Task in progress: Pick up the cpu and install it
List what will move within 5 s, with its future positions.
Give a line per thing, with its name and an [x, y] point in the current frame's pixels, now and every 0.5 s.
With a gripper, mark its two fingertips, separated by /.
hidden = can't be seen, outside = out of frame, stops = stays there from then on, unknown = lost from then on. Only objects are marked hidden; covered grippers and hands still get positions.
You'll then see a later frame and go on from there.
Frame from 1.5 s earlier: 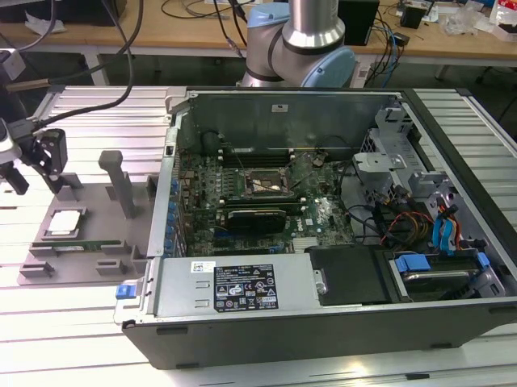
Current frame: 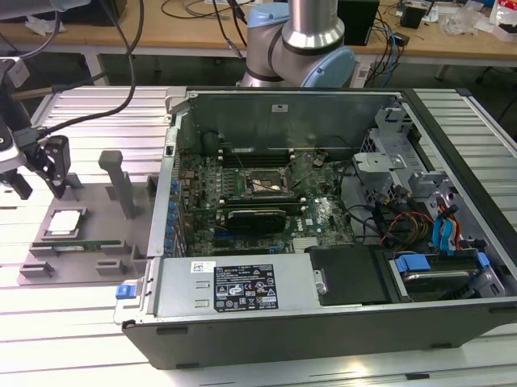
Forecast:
gripper: [64, 196]/[34, 198] [65, 197]/[35, 199] [66, 199]/[36, 200] [67, 200]/[37, 201] [68, 201]/[38, 203] [69, 203]/[39, 204] [69, 204]/[40, 206] [71, 204]/[38, 205] stops

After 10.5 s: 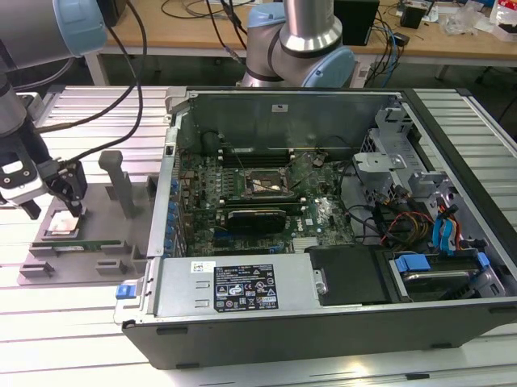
gripper: [80, 215]/[44, 217] [81, 216]/[44, 218] [81, 217]/[45, 219] [83, 218]/[47, 221] [86, 219]/[50, 222] [87, 220]/[52, 222] [86, 221]/[51, 224] [85, 223]/[50, 226] [82, 224]/[55, 226] stops

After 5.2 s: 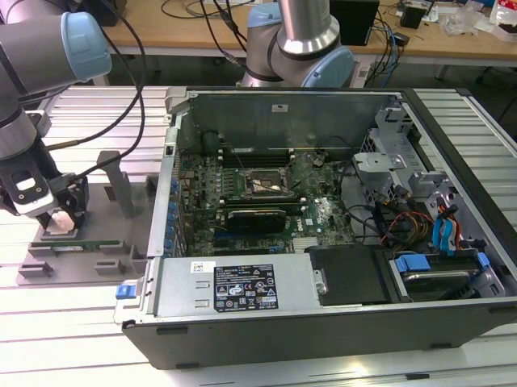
square silver CPU: [62, 222] [62, 222] [62, 221] [62, 221] [61, 221] [60, 218] [57, 214] [54, 210] [52, 208] [50, 205] [47, 201]
gripper: [82, 224]/[56, 226] [82, 224]/[56, 227] [82, 224]/[56, 227] [82, 225]/[56, 227] [81, 223]/[55, 225] [81, 222]/[54, 224] [77, 216]/[50, 219] [76, 212]/[48, 215] [75, 210]/[47, 213] [73, 208]/[45, 210] [71, 204]/[42, 206]

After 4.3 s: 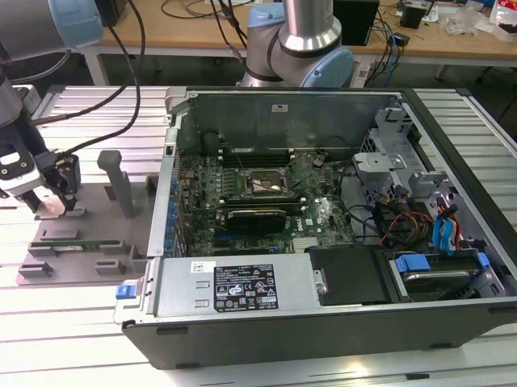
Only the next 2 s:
square silver CPU: [51, 206] [48, 203] [45, 199] [41, 195] [37, 190]
gripper: [74, 209]/[46, 212] [71, 206]/[43, 208] [69, 202]/[40, 204] [66, 198]/[37, 200] [63, 193]/[32, 195]

